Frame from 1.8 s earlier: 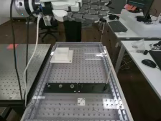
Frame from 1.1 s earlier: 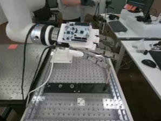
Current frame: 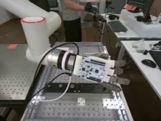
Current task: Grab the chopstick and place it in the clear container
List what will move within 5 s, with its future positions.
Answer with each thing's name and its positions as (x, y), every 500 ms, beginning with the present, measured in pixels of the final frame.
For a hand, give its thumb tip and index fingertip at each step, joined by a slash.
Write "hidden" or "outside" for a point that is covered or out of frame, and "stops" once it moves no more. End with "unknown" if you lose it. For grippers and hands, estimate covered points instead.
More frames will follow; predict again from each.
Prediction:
light wooden chopstick: hidden (108, 76) (108, 76) (108, 76) (108, 76) (108, 76) (108, 76) (108, 76) (109, 76) (111, 74) (113, 65)
five-fingered robot hand: (108, 56)/(124, 63) (106, 61)/(121, 67) (106, 63)/(119, 68) (106, 65)/(117, 69) (107, 66)/(116, 69) (108, 67)/(114, 68) (108, 68)/(113, 68) (108, 69)/(113, 69) (109, 70)/(113, 69) (110, 68)/(114, 67) (113, 59)/(117, 58)
gloved human hand: (95, 13)/(98, 11) (95, 14)/(97, 12) (94, 15)/(97, 13) (94, 16)/(97, 14) (95, 16)/(97, 14) (95, 16)/(97, 14) (95, 15)/(98, 14) (96, 15)/(98, 14) (96, 14)/(99, 13) (97, 13)/(100, 12) (98, 8)/(100, 7)

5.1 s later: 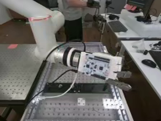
light wooden chopstick: (114, 62) (108, 47) (98, 40) (97, 43) (96, 45) (94, 49) (92, 52) (92, 53) (91, 55) (92, 58) (93, 59)
five-fingered robot hand: (113, 57)/(117, 56) (107, 42)/(111, 42) (98, 34)/(102, 36) (99, 38)/(102, 40) (99, 42)/(103, 44) (98, 47)/(102, 48) (96, 50)/(100, 51) (96, 51)/(100, 52) (96, 48)/(102, 49) (97, 41)/(107, 43) (97, 31)/(112, 27)
gloved human hand: (98, 7)/(100, 6) (94, 6)/(96, 5) (91, 5)/(93, 5) (92, 6)/(94, 5) (93, 6)/(95, 6) (93, 7)/(95, 7) (92, 8)/(94, 9) (92, 8)/(94, 9) (92, 6)/(95, 7) (94, 3)/(97, 4) outside

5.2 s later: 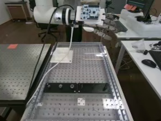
five-fingered robot hand: (98, 27)/(114, 19) (91, 19)/(112, 10) (87, 18)/(110, 9) (85, 19)/(108, 11) (91, 19)/(114, 12) (95, 20)/(118, 14) (98, 21)/(121, 15) (99, 21)/(123, 15) stops

